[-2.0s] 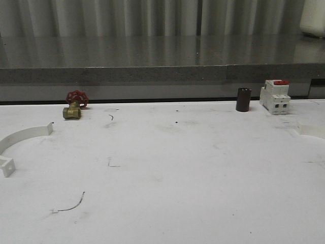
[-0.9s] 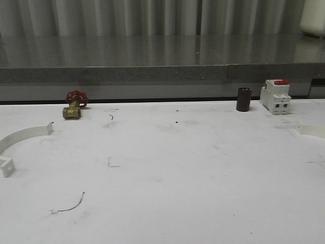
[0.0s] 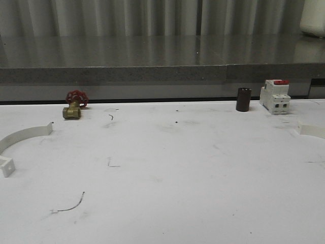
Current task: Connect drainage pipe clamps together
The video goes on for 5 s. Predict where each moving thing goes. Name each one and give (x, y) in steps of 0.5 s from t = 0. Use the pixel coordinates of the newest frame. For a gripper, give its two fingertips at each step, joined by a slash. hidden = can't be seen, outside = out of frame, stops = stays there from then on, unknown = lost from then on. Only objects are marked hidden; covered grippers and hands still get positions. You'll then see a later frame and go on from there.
white half-ring pipe clamp: (18, 146) (18, 146) (18, 146) (18, 146) (18, 146) (55, 132) (142, 101) (163, 120) (184, 140) (192, 148) (192, 151)
robot's left gripper: outside outside outside outside/(8, 144) outside/(7, 152) (14, 137)/(23, 138) (122, 101)/(131, 102) (166, 141)/(175, 141) (170, 153)/(179, 152) (170, 154)/(179, 152) (166, 154)/(184, 152)

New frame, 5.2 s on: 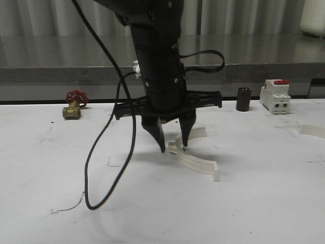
white half-ring pipe clamp: (323, 139) (323, 139) (323, 139) (323, 139) (323, 139) (323, 139) (323, 139) (323, 139) (322, 140) (321, 140) (311, 103)
robot's left gripper: (166, 146)/(184, 145) (143, 31)/(160, 32) outside outside outside stops

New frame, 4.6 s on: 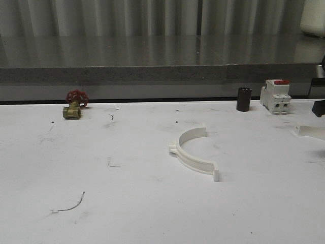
white half-ring pipe clamp: (321, 140) (309, 94) (284, 95) (254, 123) (236, 142) (232, 148) (231, 149) stops
robot's right gripper: outside outside (300, 74)/(316, 75) (264, 118)/(278, 118) (249, 144)/(263, 145) (244, 148)/(257, 149) (243, 148)/(256, 148) (243, 148)/(256, 148) (242, 147)/(255, 148) (242, 149)/(255, 149) (240, 149)/(253, 150)

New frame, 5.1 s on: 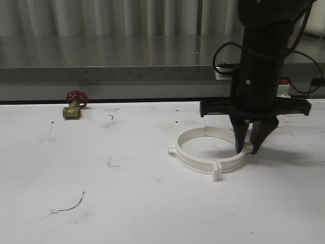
robot's right gripper: (239, 149)/(252, 149) (233, 146)/(255, 146) (284, 80)/(307, 78) outside outside outside outside outside stops

